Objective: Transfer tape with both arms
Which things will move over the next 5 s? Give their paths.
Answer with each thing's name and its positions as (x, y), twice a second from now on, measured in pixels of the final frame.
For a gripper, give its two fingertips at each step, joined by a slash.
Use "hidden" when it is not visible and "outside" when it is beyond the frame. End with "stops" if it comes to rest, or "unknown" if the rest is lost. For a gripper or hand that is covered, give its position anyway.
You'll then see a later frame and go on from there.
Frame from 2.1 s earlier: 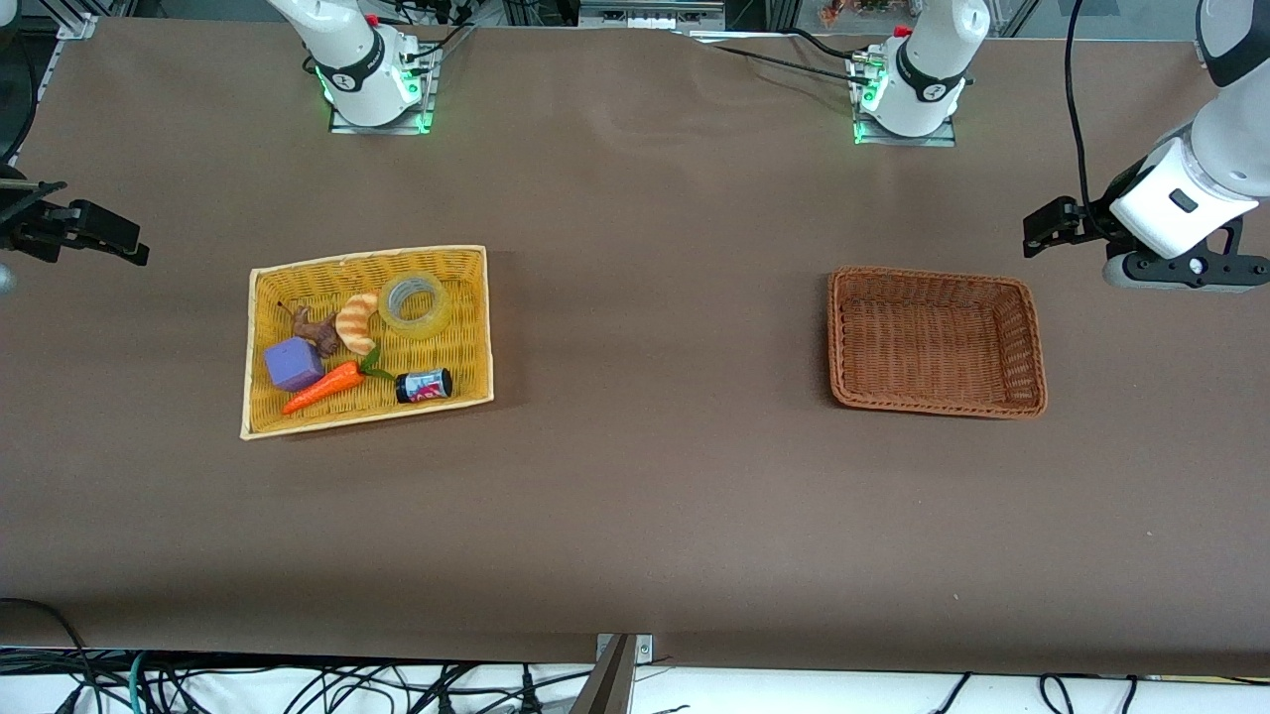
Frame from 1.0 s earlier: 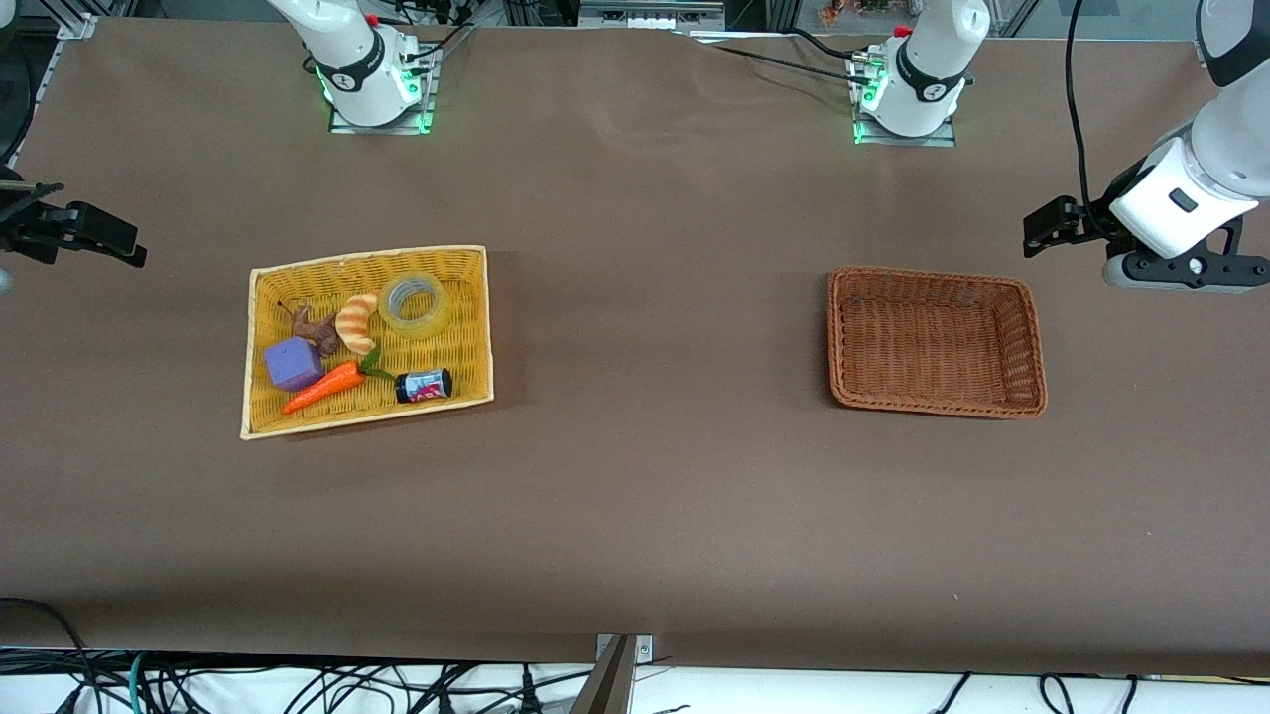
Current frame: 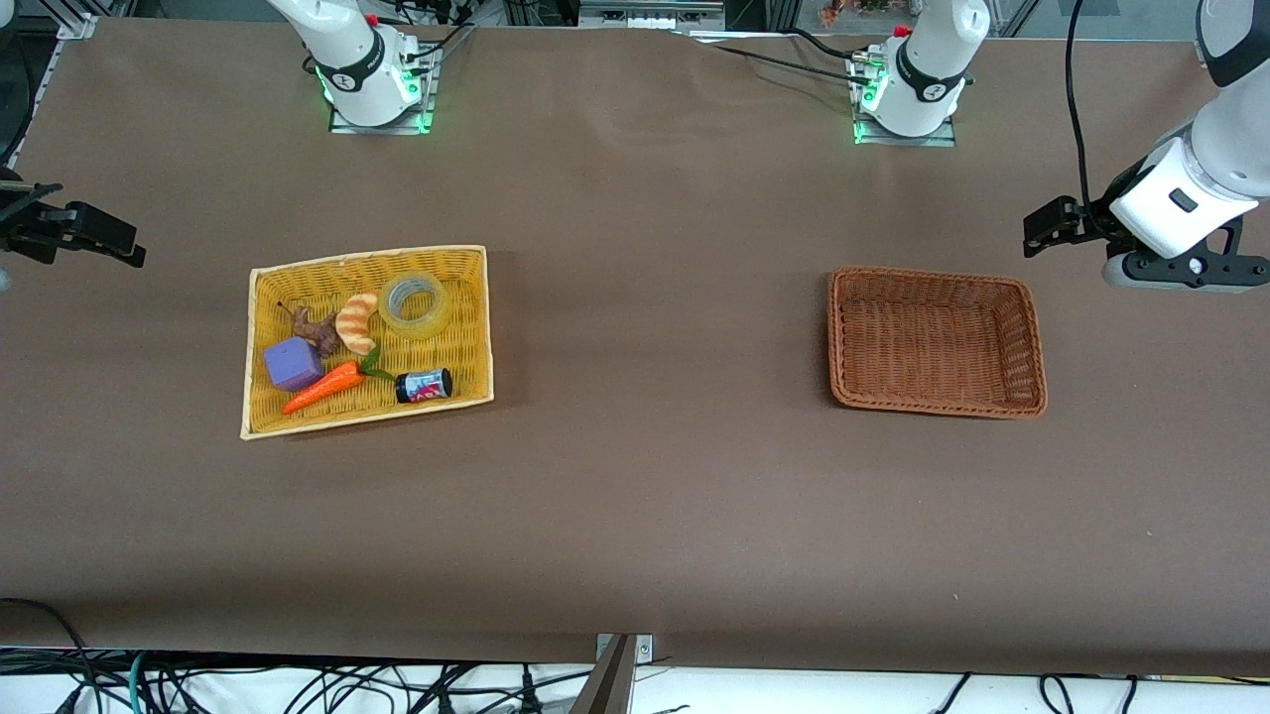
robot's right gripper: (56, 255)/(138, 258) (56, 256)/(138, 260) (88, 278)/(165, 281) (209, 309)/(274, 312) (330, 291)/(386, 298) (370, 293)/(422, 302) (402, 298)/(450, 307) (416, 295)/(464, 304) (418, 295)/(466, 302) (437, 302)/(453, 304) (428, 303)/(439, 305)

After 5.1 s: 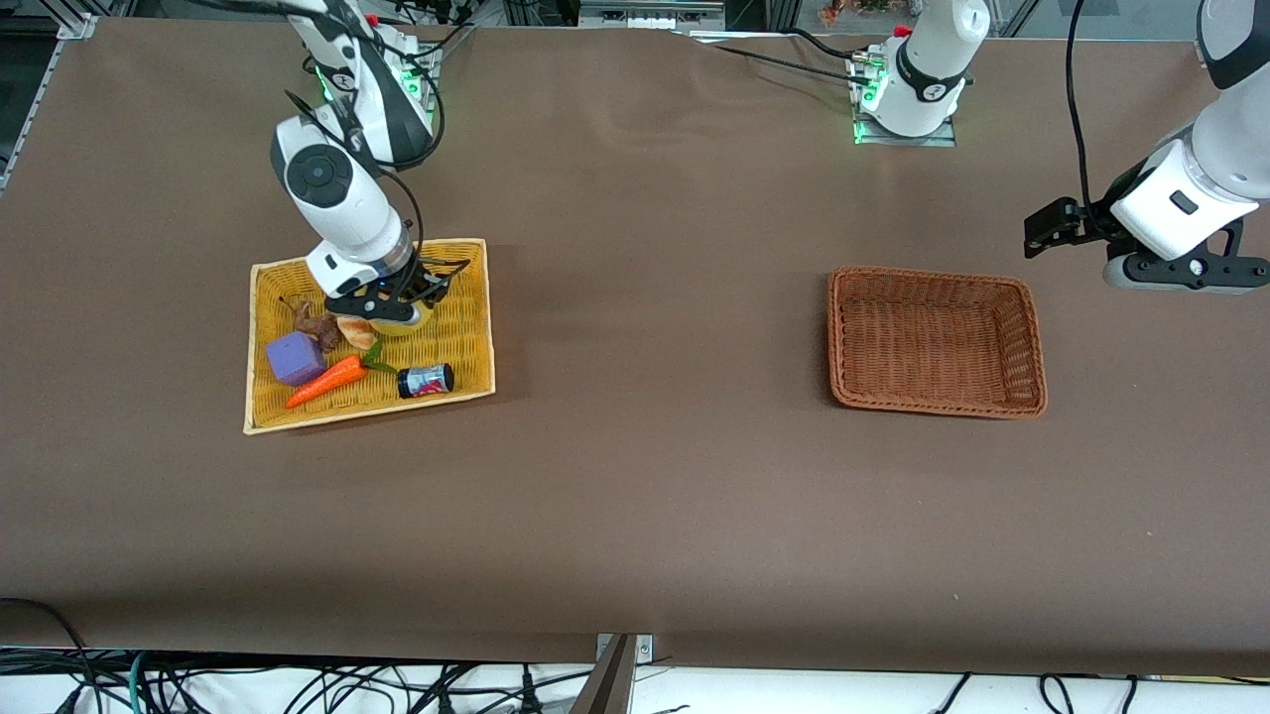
yellow tape roll: (403, 305) (467, 302) (571, 301) hidden hidden hidden (635, 309) stops
robot's left gripper: (1030, 249)/(1105, 253) (1030, 249)/(1105, 253) (1029, 249)/(1104, 254) (1030, 250)/(1105, 254) (1029, 251)/(1104, 255) (1029, 251)/(1104, 255) (998, 277)/(1067, 282) (861, 306)/(924, 306) (728, 300)/(785, 295) (654, 288)/(704, 281) (649, 300)/(697, 292)
robot's right gripper: (416, 303)/(429, 305) (478, 294)/(492, 297) (594, 301)/(607, 305) (647, 308)/(659, 313) (654, 313)/(665, 317) (641, 314)/(679, 327) (480, 342)/(545, 352) (192, 355)/(269, 354) (32, 317)/(106, 316) (53, 291)/(139, 287) (19, 259)/(110, 258)

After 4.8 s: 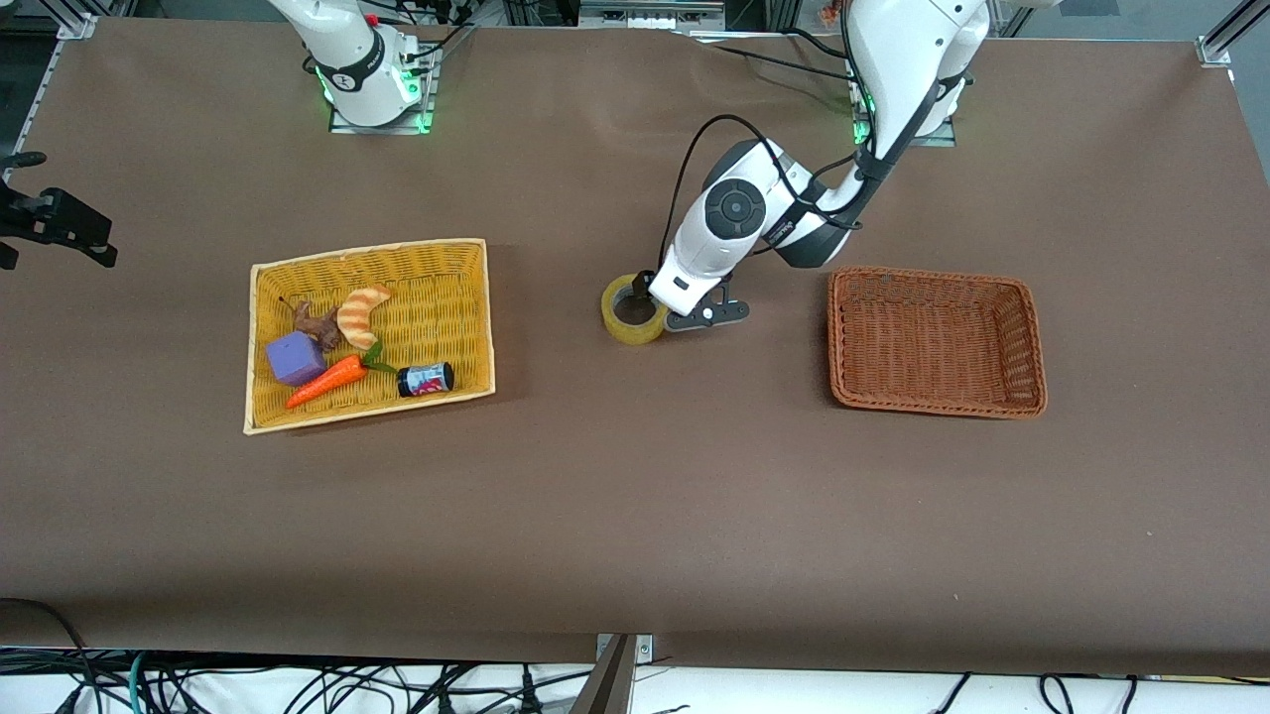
yellow tape roll: (635, 309) (642, 314) (649, 318) (656, 323) (806, 325) (890, 320) (895, 331) (894, 338) stops
robot's left gripper: (649, 293)/(698, 286) (643, 304)/(691, 297) (652, 303)/(668, 301) (674, 314)/(686, 312) (843, 316)/(856, 317) (923, 321)/(936, 325) (914, 337)/(926, 341) (908, 336)/(940, 347) (953, 325)/(1008, 341) (1020, 267)/(1093, 282) (1062, 249)/(1142, 257)
robot's right gripper: (18, 262)/(110, 260) (30, 268)/(117, 267) (28, 269)/(115, 269) (32, 271)/(119, 270) (33, 271)/(120, 271) (33, 272)/(120, 271) (42, 276)/(127, 274) stops

